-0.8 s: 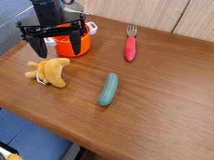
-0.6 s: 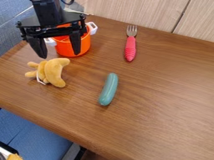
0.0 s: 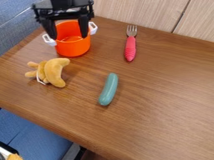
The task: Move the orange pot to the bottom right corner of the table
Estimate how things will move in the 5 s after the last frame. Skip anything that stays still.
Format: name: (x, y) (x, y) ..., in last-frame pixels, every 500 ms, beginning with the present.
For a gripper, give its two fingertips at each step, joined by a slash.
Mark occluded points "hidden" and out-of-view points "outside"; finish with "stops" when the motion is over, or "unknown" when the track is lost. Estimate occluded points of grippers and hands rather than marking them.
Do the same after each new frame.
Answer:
orange pot with white handles: (71, 38) (71, 38) (70, 39) (67, 41) (66, 30) (99, 56) (124, 95) (129, 108) (135, 116) (133, 113) (130, 111)
black robot gripper: (54, 39)/(85, 38) (66, 36)/(91, 37) (77, 44)/(90, 46) (80, 48)/(87, 50) (83, 36)/(90, 38) (117, 67)/(125, 72) (142, 113)/(150, 120) (144, 128)/(152, 136) (149, 136)/(156, 144) (139, 119)/(159, 132) (130, 102)/(161, 120)

